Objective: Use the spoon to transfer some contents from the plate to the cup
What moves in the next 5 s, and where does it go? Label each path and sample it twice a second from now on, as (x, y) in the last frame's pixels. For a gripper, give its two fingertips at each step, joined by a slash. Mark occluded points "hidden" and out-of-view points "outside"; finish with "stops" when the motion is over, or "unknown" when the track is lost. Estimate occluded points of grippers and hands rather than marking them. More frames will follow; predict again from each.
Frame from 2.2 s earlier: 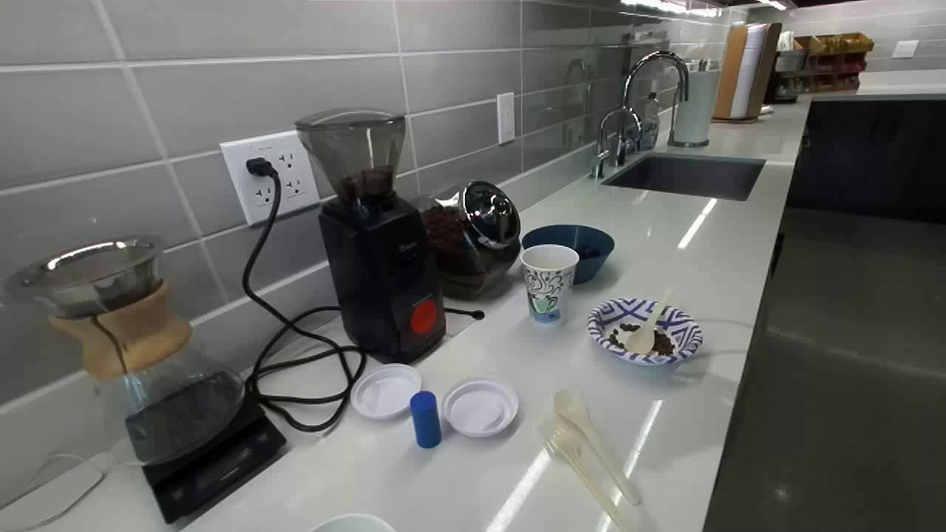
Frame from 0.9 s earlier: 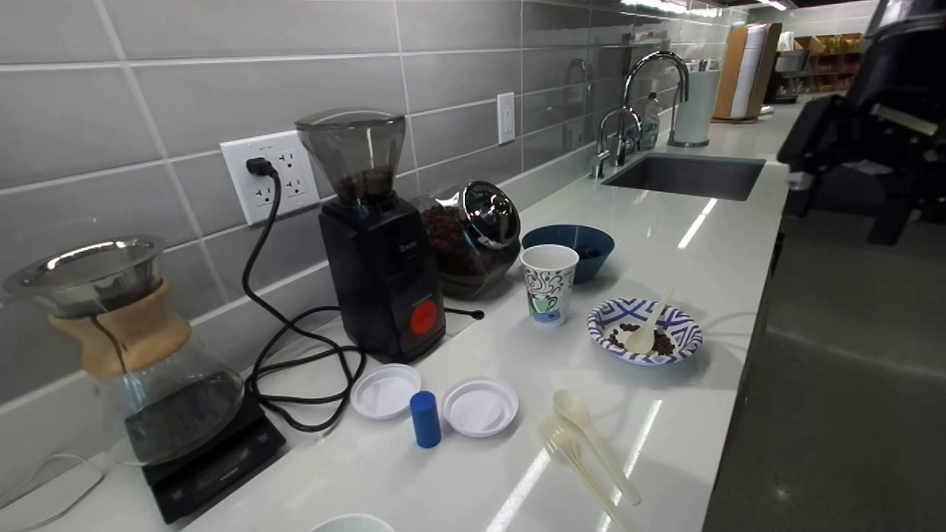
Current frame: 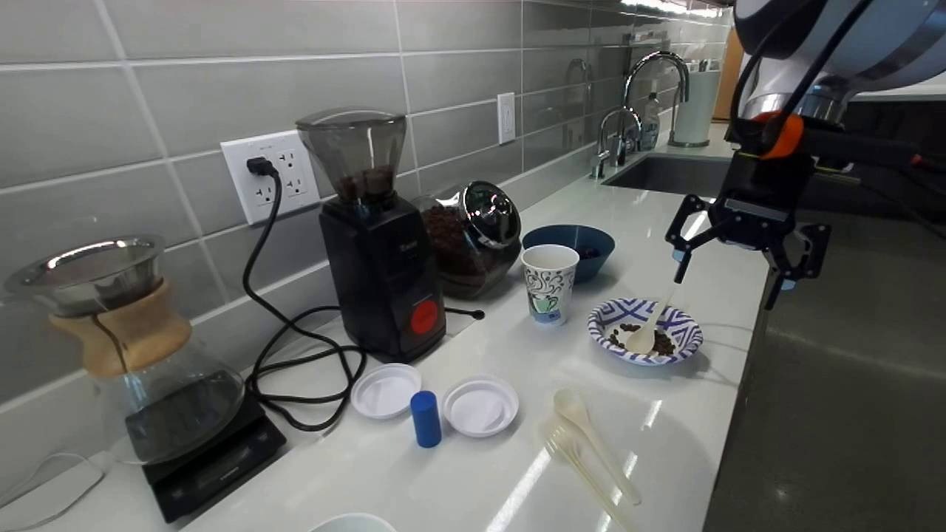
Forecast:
cream plastic spoon: (649, 324) (649, 324) (649, 324) (649, 324) (650, 323) (651, 320) (645, 308) (640, 298) (636, 307) (632, 312) (625, 316)
gripper: (764, 307)/(683, 284) (763, 305)/(682, 282) (739, 310)/(666, 288) (697, 315)/(642, 298) (679, 319)/(643, 308) (659, 322)/(650, 320) (645, 312)/(636, 309) (652, 294)/(643, 291) (649, 300)/(640, 298) (645, 306)/(637, 303) (639, 309)/(631, 307)

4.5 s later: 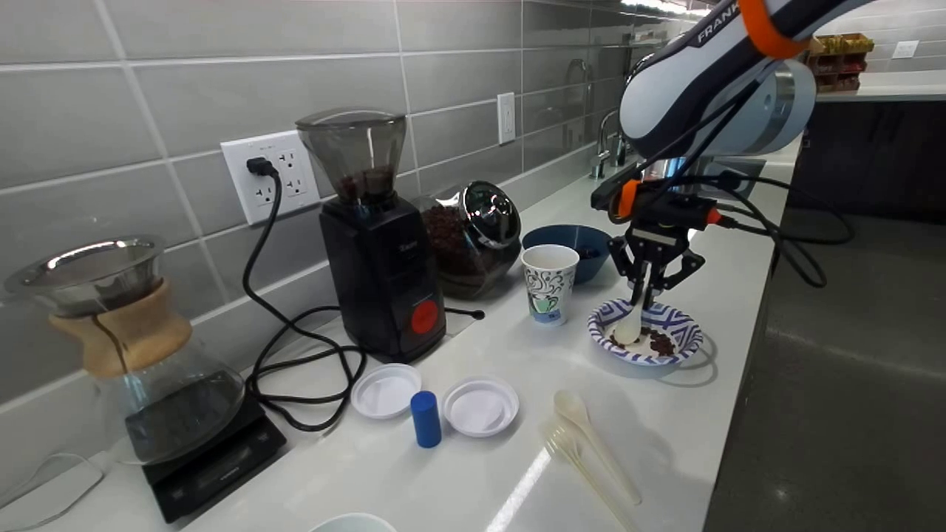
cream plastic spoon: (633, 312) (625, 316) (618, 320) (614, 325) (614, 328) (613, 331) (608, 340) (610, 347) (614, 336) (615, 312) (599, 264)
blue and white patterned paper plate: (645, 332) (638, 336) (632, 340) (629, 343) (627, 345) (627, 346) (618, 350) (613, 355) stops
a few coffee beans: (622, 346) (617, 350) (611, 354) (609, 359) (608, 364) (608, 366) (601, 373) (601, 380) (602, 368) (599, 341) (580, 287)
gripper: (646, 305)/(638, 303) (640, 309)/(632, 306) (629, 313)/(621, 310) (626, 317)/(618, 314) (623, 322)/(614, 319) (625, 326)/(616, 323) (619, 335)/(610, 333) (619, 348)/(609, 346) (627, 341)/(617, 338) (627, 321)/(617, 317) (610, 270)/(602, 266)

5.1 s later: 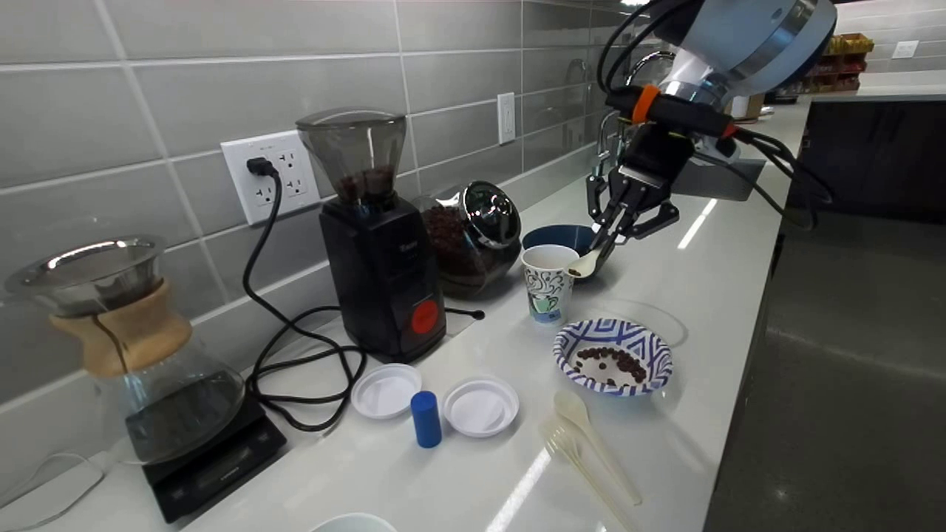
cream plastic spoon: (594, 250) (573, 223) (566, 235) (556, 245) (546, 241) (551, 243) (556, 235) (566, 220) (600, 229) (634, 255) (637, 292)
a few coffee beans: (573, 272) (554, 242) (550, 256) hidden hidden hidden hidden hidden hidden hidden hidden
gripper: (604, 259)/(596, 255) (585, 226)/(578, 222) (577, 235)/(570, 231) (567, 241)/(560, 239) (553, 229)/(546, 228) (555, 234)/(548, 233) (562, 220)/(553, 219) (568, 193)/(559, 191) (616, 215)/(607, 211) (653, 246)/(644, 242) (655, 296)/(646, 292)

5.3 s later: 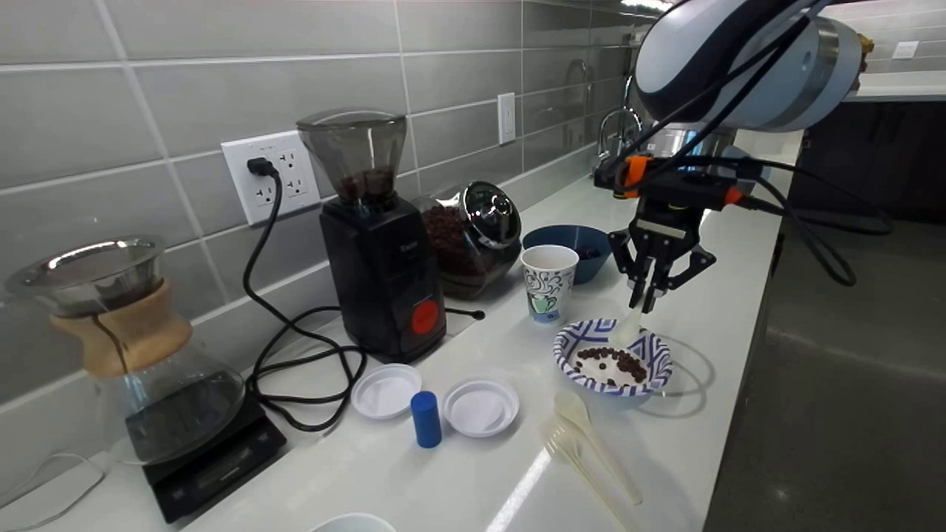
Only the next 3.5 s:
cream plastic spoon: (631, 313) (618, 325) (612, 337) (610, 346) stops
gripper: (646, 309)/(637, 306) (631, 321)/(623, 318) (628, 335)/(619, 332) (626, 342)/(616, 339) (635, 332)/(592, 321) (713, 276)/(636, 278) (785, 235)/(692, 258) (825, 229)/(727, 258)

